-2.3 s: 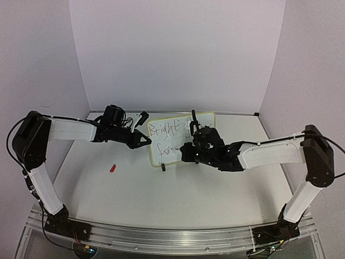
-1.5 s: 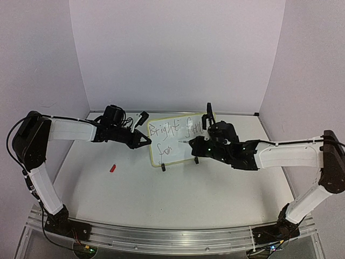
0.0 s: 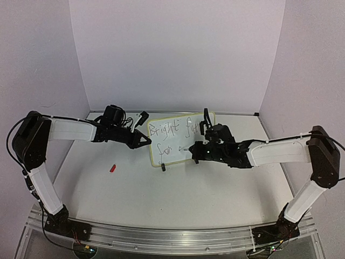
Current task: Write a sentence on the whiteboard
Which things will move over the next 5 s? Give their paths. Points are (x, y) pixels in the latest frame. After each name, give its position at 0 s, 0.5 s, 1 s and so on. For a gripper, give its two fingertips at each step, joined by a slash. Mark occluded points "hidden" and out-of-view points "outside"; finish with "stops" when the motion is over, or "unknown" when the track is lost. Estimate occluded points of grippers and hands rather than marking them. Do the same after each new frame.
white marker pen: (191, 149) (192, 150) (193, 147) (194, 147) (194, 149) (196, 146) (197, 140) (196, 141) (197, 146) (196, 151) (199, 147)
right gripper: (189, 150)/(189, 148) (190, 151)/(190, 148) (190, 148)/(191, 146) (191, 148)/(191, 146) (192, 149)/(192, 147) (193, 146)/(193, 144) (194, 141)/(195, 138) (193, 142)/(194, 140) (194, 147)/(194, 145) (193, 152)/(194, 150) (196, 147)/(196, 145)

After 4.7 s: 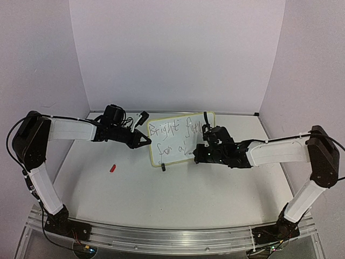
white marker pen: (196, 153) (202, 141) (201, 140) (200, 142) (200, 147) (199, 152) (203, 145) (205, 145) (204, 151) (203, 152) (210, 146)
right gripper: (193, 154)/(194, 152) (198, 142)/(199, 140) (197, 141)/(198, 139) (197, 142)/(197, 140) (196, 148)/(197, 146) (196, 153)/(197, 151) (200, 146)/(200, 144) (202, 146)/(202, 144) (201, 152)/(202, 150) (200, 153)/(201, 151) (207, 147)/(208, 145)

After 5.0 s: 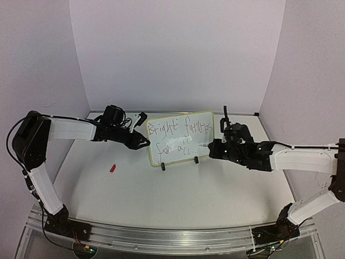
white marker pen: (211, 146) (220, 141) (213, 150) (189, 174) (180, 183) (179, 181) (183, 174) (194, 166) (212, 160) (217, 159) (218, 161)
left gripper: (150, 144)/(147, 140) (141, 148)/(135, 144) (140, 157)/(135, 151) (165, 189)/(158, 179) (177, 195)/(172, 186) (181, 187)/(179, 184) (179, 180)/(176, 177) (169, 173)/(164, 167) (132, 167)/(128, 162) (118, 168)/(115, 164) (116, 170)/(114, 168)
right gripper: (208, 147)/(208, 145) (218, 142)/(218, 139) (212, 151)/(213, 149) (189, 173)/(189, 171) (181, 181)/(181, 179) (181, 177)/(181, 175) (185, 169)/(184, 166) (195, 159)/(195, 157) (213, 153)/(213, 151) (219, 152)/(219, 150) (219, 154)/(219, 152)

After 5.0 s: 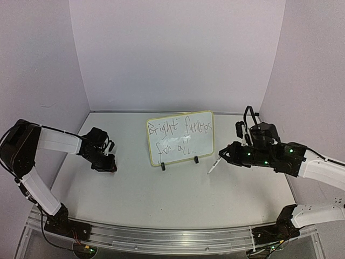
white marker pen: (218, 161) (219, 162) (215, 163) (193, 159) (182, 158) (181, 158) (181, 158) (181, 159) (181, 159) (180, 160) (177, 161)
red marker cap: (114, 168) (114, 168) (113, 167) (129, 174) (156, 176) (163, 180) (167, 178) (167, 177) stops
left gripper: (116, 170)/(114, 168) (115, 170)/(114, 168) (114, 170)/(113, 168) (129, 177)/(127, 175) (155, 180)/(153, 178) (162, 184)/(161, 182) (166, 182)/(164, 180) (166, 181)/(164, 179) stops
right gripper: (219, 154)/(219, 152) (220, 155)/(220, 153) (215, 156)/(216, 154) (194, 151)/(195, 149) (184, 150)/(184, 148) (183, 150)/(183, 147) (183, 149)/(183, 147) (183, 150)/(184, 148) (183, 150)/(183, 148) (181, 152)/(182, 150) (177, 154)/(178, 152)

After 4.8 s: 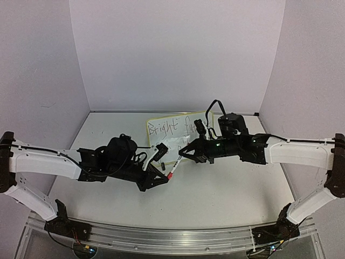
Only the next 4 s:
white marker pen: (178, 161) (176, 160) (175, 160) (175, 161) (174, 161) (185, 164) (211, 168) (220, 170) (220, 172)
red marker cap: (169, 176) (169, 175) (169, 174) (168, 175) (168, 175) (178, 177) (203, 180) (213, 180) (213, 181)
left gripper: (168, 181)/(167, 179) (168, 179)/(167, 177) (168, 179)/(167, 176) (168, 179)/(166, 177) (167, 179)/(166, 177) (164, 167)/(161, 163) (147, 149)/(141, 145) (125, 150)/(120, 146) (106, 142)/(101, 138)
right gripper: (178, 154)/(179, 152) (176, 154)/(176, 152) (175, 154)/(175, 152) (174, 154)/(175, 152) (173, 155)/(174, 153) (184, 158)/(185, 156) (210, 163)/(211, 161) (220, 160)/(224, 161) (233, 154)/(236, 150)

